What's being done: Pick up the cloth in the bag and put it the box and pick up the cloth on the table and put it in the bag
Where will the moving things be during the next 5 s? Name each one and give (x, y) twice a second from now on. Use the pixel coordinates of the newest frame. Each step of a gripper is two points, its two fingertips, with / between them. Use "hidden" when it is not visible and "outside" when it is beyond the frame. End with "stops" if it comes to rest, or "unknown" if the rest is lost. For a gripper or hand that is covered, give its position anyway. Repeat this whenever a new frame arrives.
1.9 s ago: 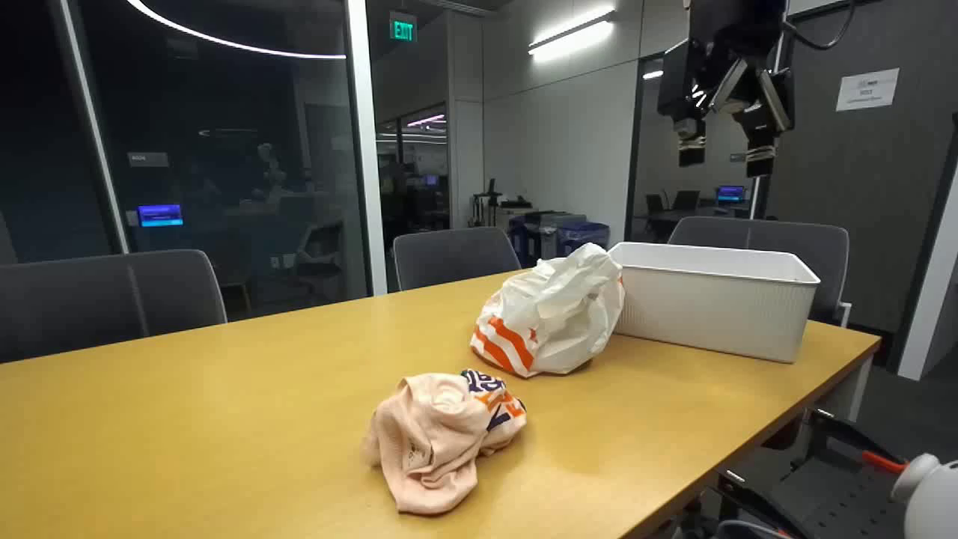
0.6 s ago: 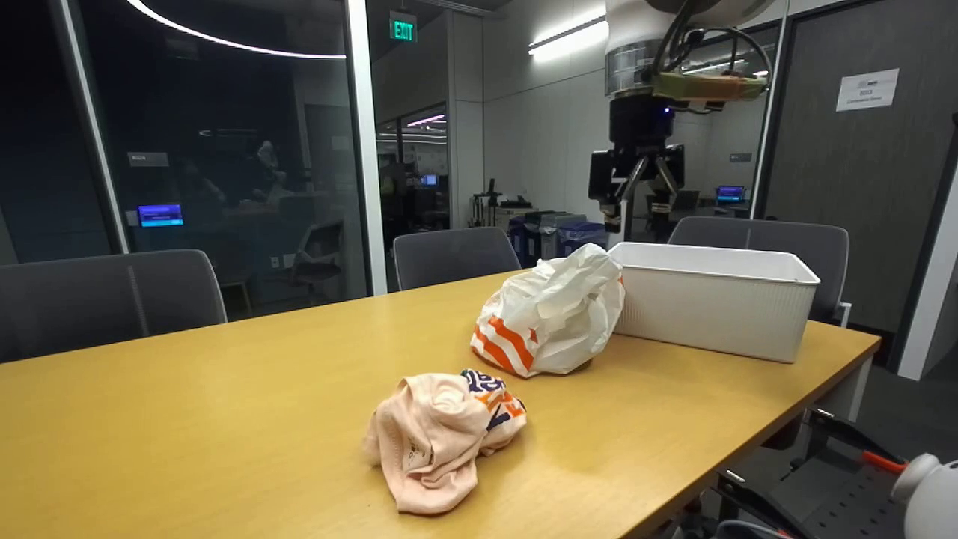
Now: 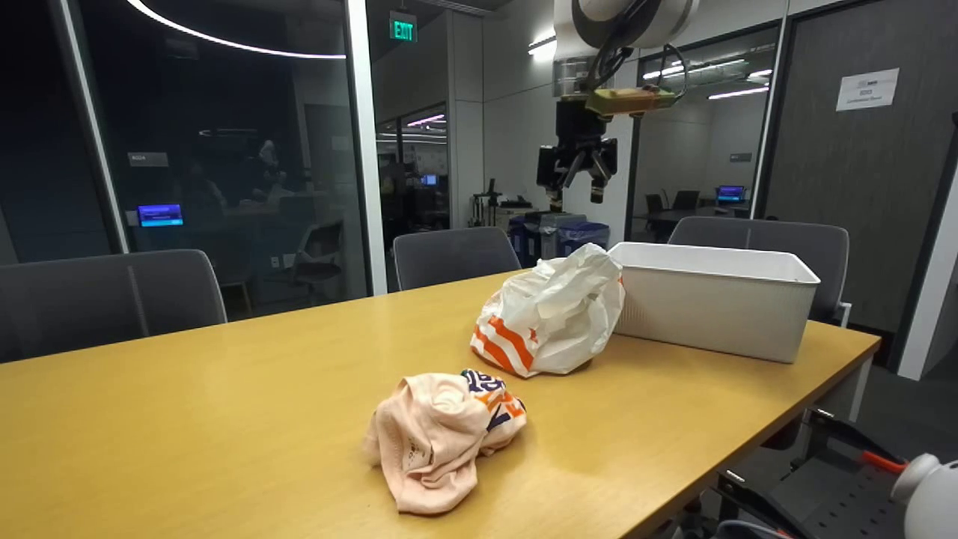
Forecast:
light grey cloth: hidden hidden hidden hidden hidden hidden hidden (551, 287) (556, 234) (576, 181) (641, 167)
gripper: (596, 203)/(559, 213) (574, 243)/(542, 253) (581, 276)/(554, 291) (578, 275)/(556, 294) (584, 281)/(566, 301) (568, 291)/(563, 297) (566, 287)/(566, 287) (554, 246)/(554, 246) (553, 162)/(553, 162) (585, 86)/(585, 86) (665, 63)/(665, 63)

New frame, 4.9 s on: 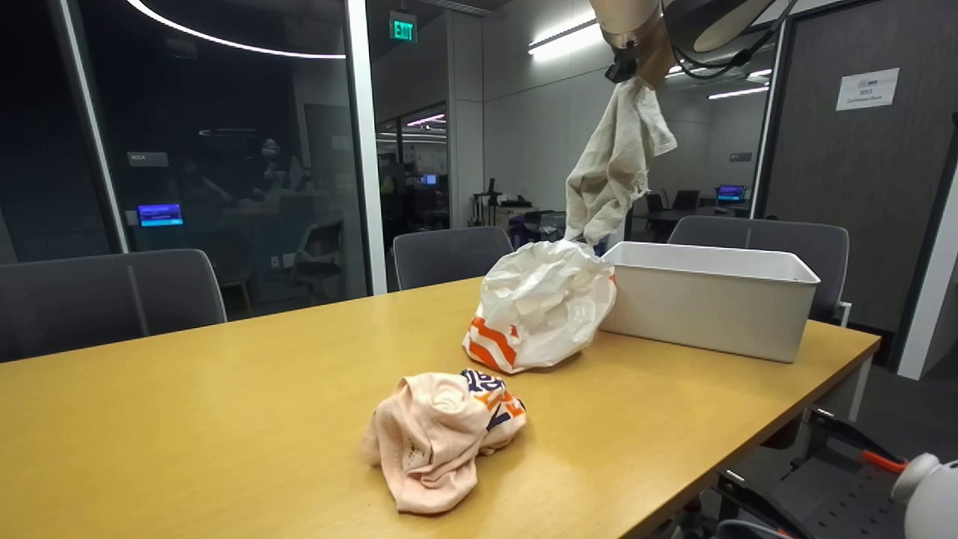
light grey cloth: (615, 162) (714, 180) (715, 236) (708, 257) (701, 282) (698, 293) stops
gripper: (642, 66)/(642, 66) (709, 81)/(709, 81) (726, 162)/(724, 165) (739, 174)/(712, 200) (742, 162)/(703, 197) (692, 171)/(649, 198) (607, 164)/(559, 182) (534, 231)/(482, 240) (498, 327)/(444, 338) (491, 359)/(439, 376) (487, 365)/(447, 392)

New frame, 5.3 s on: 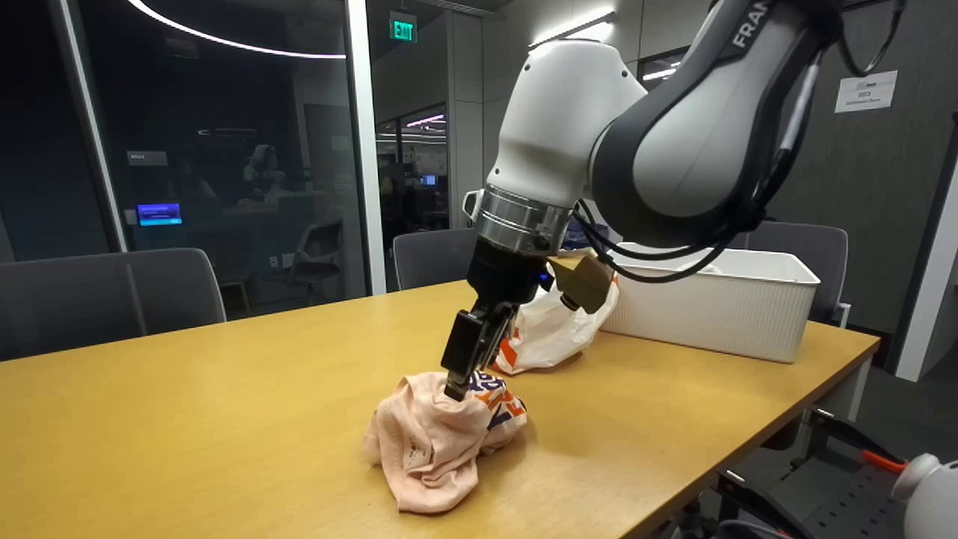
peach printed cloth: (442, 436) (440, 437) (434, 446) (424, 434) (417, 359) (432, 252) (490, 204) (540, 219) (579, 253) (568, 266) (553, 273)
gripper: (483, 363)/(454, 397) (475, 377)/(450, 413) (458, 422)/(432, 458) (437, 425)/(426, 437) (431, 370)/(425, 375) (440, 226)/(433, 229) (501, 176)/(495, 180) (539, 193)/(532, 198) (588, 230)/(580, 235) (574, 256)/(567, 261) (563, 258)/(557, 264)

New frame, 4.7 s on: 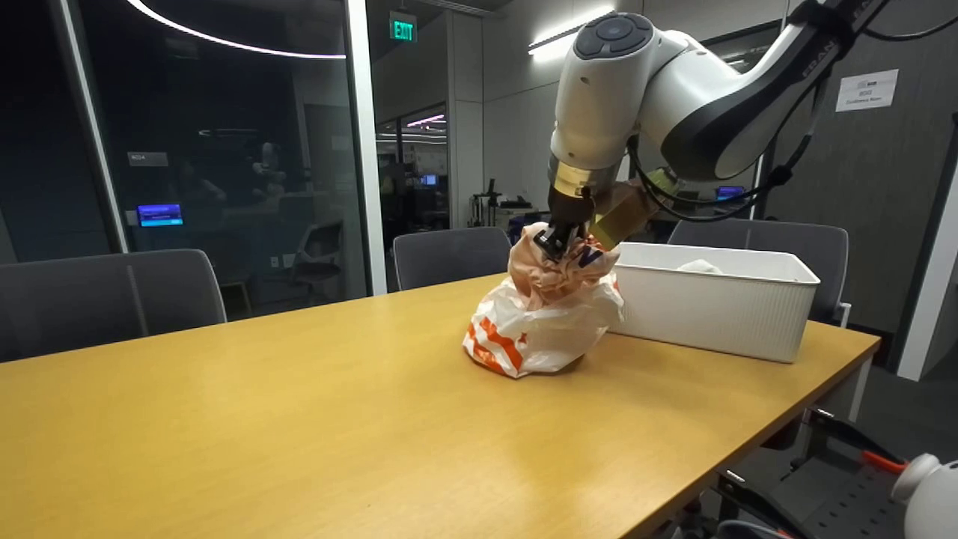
peach printed cloth: (558, 268) (551, 276) (543, 283) (536, 292) (542, 311) stops
white and orange plastic bag: (542, 322) (535, 320) (529, 318) stops
gripper: (564, 254)/(557, 259) (570, 273)/(564, 279) (562, 301)/(558, 308) (537, 279)/(534, 285) (542, 310)/(539, 316) (542, 305)/(532, 325) (541, 273)/(522, 305) (538, 296)/(511, 321) (527, 307)/(495, 326) (528, 326)/(494, 344) (538, 328)/(505, 348)

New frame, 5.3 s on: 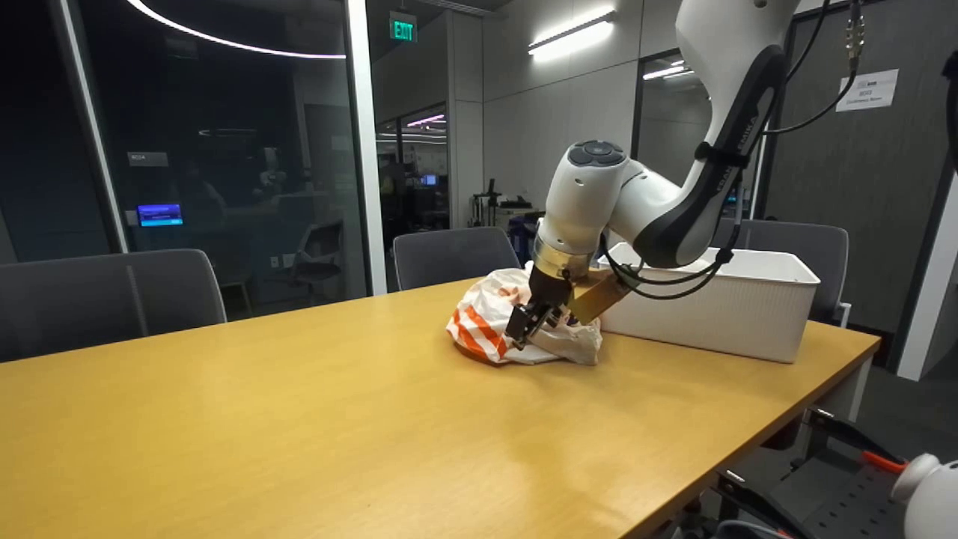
gripper: (548, 326)/(518, 348) (551, 329)/(523, 351) (545, 343)/(534, 352) (540, 338)/(540, 338) (540, 290)/(540, 290) (528, 222)/(528, 222) (545, 252)/(540, 255) (576, 246)/(547, 263) (592, 241)/(551, 259) (596, 254)/(550, 264) (598, 271)/(555, 278)

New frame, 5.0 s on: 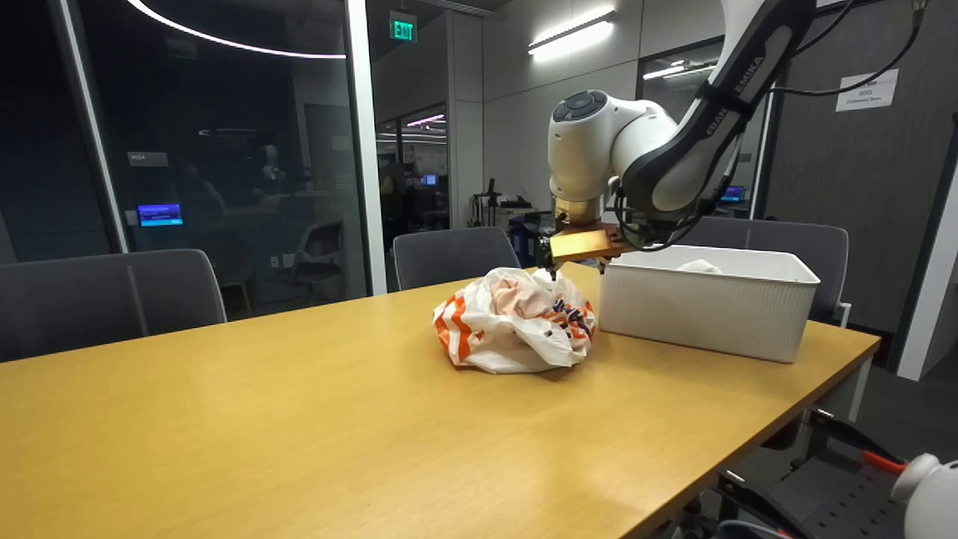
gripper: (598, 271)/(555, 278) (599, 287)/(558, 293) (594, 302)/(555, 308) (579, 311)/(563, 313) (565, 312)/(565, 312) (556, 287)/(555, 288) (578, 300)/(561, 303) (590, 296)/(552, 307) (588, 312)/(558, 321) (571, 318)/(564, 320) (561, 311)/(560, 311)

